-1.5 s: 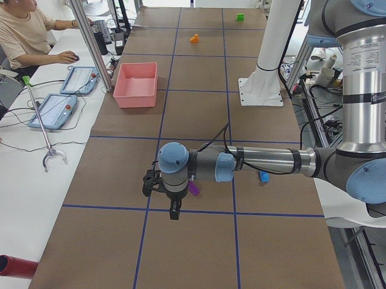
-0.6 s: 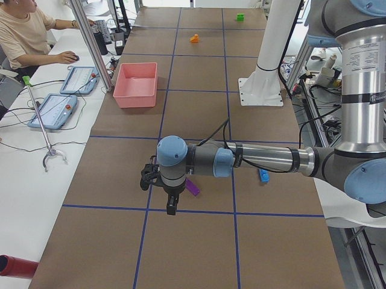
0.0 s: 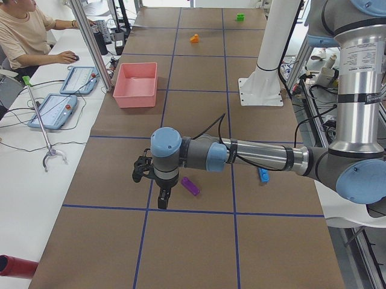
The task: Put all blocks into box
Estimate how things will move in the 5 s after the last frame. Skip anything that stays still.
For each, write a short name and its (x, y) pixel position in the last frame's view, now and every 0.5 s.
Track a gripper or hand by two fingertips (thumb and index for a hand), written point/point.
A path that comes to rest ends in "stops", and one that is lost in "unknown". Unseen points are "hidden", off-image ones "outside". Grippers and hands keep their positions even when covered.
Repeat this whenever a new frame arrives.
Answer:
purple block: (191, 186) (191, 186) (191, 186) (191, 186) (191, 186) (191, 186) (191, 186) (191, 186) (189, 178) (185, 162) (182, 147)
robot's left gripper: (165, 205)/(170, 184) (161, 205)/(167, 184) (159, 203)/(165, 182) (155, 193)/(165, 174) (162, 186)/(174, 170) (174, 185)/(186, 171) (179, 188)/(191, 175) (179, 191)/(191, 179) (182, 189)/(192, 179) (184, 183)/(189, 178) (179, 153)/(183, 149)
robot's right gripper: (189, 1)/outside (186, 2)/outside (184, 4)/outside (183, 9)/(180, 4) (183, 13)/(180, 8) stops

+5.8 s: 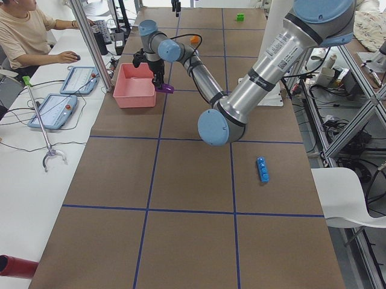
purple block: (165, 89) (156, 83) (147, 78) hidden hidden hidden hidden hidden hidden hidden hidden
orange block: (194, 39) (194, 39) (194, 39) (194, 39) (194, 39) (194, 39) (194, 39) (194, 39) (194, 38) (191, 39) (174, 48)
robot's left gripper: (160, 88)/(162, 84) (149, 78)/(150, 74) (143, 78)/(143, 74) (142, 80)/(142, 70) (142, 82)/(144, 69) (143, 113)/(149, 99) (145, 122)/(153, 107) (147, 120)/(154, 106) (148, 121)/(155, 107) stops
robot's right gripper: (178, 17)/(174, 12) (176, 18)/(173, 13) (175, 20)/(172, 15) (172, 24)/(169, 19) (169, 32)/(167, 26) (182, 31)/(180, 25) (191, 37)/(190, 31) (195, 42)/(194, 36) (197, 42)/(197, 40) (191, 41)/(191, 39) (178, 45)/(178, 43)

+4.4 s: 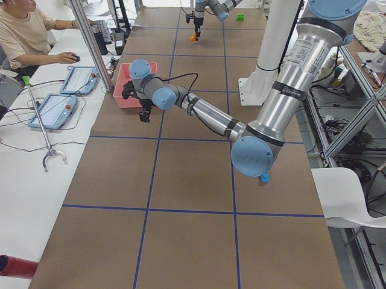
orange block: (194, 37) (177, 46) (161, 55) hidden hidden hidden (150, 88) stops
robot's left gripper: (148, 121)/(155, 107) (149, 123)/(156, 109) (149, 123)/(156, 109) (149, 123)/(156, 109) (149, 123)/(156, 108) (153, 123)/(159, 108) (175, 126)/(181, 112) (200, 135)/(208, 121) (218, 152)/(228, 138) (228, 160)/(239, 147) (240, 163)/(250, 152)
robot's right gripper: (194, 40)/(193, 38) (180, 44)/(180, 41) (166, 56)/(166, 53) (151, 67)/(152, 64) (146, 73)/(147, 70) (145, 74)/(148, 66) (148, 68)/(151, 60) (158, 61)/(159, 53) (167, 53)/(167, 45) (168, 51)/(169, 44) (168, 50)/(168, 42)

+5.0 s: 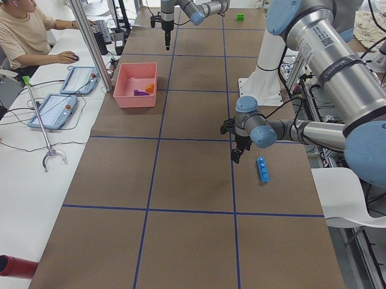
long blue block: (263, 170) (263, 170) (263, 170) (263, 170) (263, 170) (263, 170) (263, 170) (262, 169) (261, 168) (260, 165) (256, 152)
hand on the right: (90, 26)/(95, 24) (90, 26)/(95, 24) (90, 26)/(95, 24) (90, 26)/(95, 24) (90, 26)/(95, 24) (90, 26)/(95, 24) (89, 26)/(94, 24) (85, 24)/(90, 22) (82, 22)/(86, 20) (72, 20)/(75, 16) (34, 11)/(31, 6)
robot's left gripper: (239, 163)/(249, 152) (254, 169)/(265, 160) (263, 173)/(274, 165) (264, 171)/(276, 164) (262, 171)/(275, 165) (259, 173)/(273, 168) (259, 172)/(272, 167) (260, 172)/(271, 168) (260, 172)/(268, 169) (258, 167)/(263, 165) (253, 151)/(257, 149)

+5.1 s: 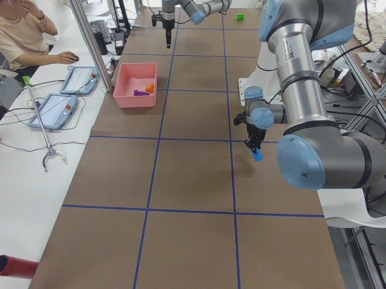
long blue block: (256, 149) (225, 121) (195, 93) (170, 77) (151, 73) (132, 69) (139, 81) (143, 89) stops
hand on the right: (27, 9)/(22, 4) (27, 9)/(26, 3) (27, 10)/(30, 2) (35, 13)/(41, 6) (53, 19)/(58, 14) (70, 25)/(75, 23) (81, 22)/(87, 20) (88, 22)/(95, 18) (89, 23)/(96, 19) stops
robot's left gripper: (250, 147)/(254, 144) (225, 119)/(228, 115) (196, 92)/(198, 89) (168, 74)/(170, 70) (147, 68)/(148, 64) (136, 72)/(137, 68) (140, 80)/(141, 76) (142, 82)/(143, 73) (143, 77)/(144, 66) stops
robot's right gripper: (169, 48)/(169, 41) (166, 44)/(166, 37) (162, 42)/(160, 35) (154, 44)/(153, 37) (150, 47)/(150, 40) (148, 50)/(147, 42) (150, 53)/(149, 47) (152, 57)/(151, 50) (147, 60)/(147, 53) (145, 63)/(145, 57) (145, 67)/(145, 60)

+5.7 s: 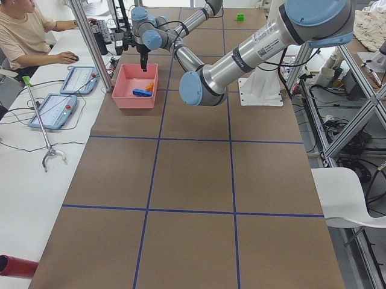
robot's left gripper: (145, 71)/(147, 60) (146, 71)/(147, 60) (146, 71)/(147, 60) (146, 71)/(147, 60) (147, 72)/(148, 61) (150, 80)/(154, 68) (150, 81)/(154, 69) (151, 81)/(155, 70) (146, 95)/(152, 84) (132, 120)/(143, 108) (132, 163)/(143, 147)
robot's right gripper: (145, 68)/(145, 62) (145, 69)/(146, 63) (146, 70)/(146, 65) (146, 69)/(146, 67) (143, 65)/(143, 63) (140, 57)/(140, 54) (137, 58)/(138, 55) (138, 64)/(140, 61) (139, 58)/(143, 51) (152, 43)/(153, 35) (170, 27)/(169, 20)

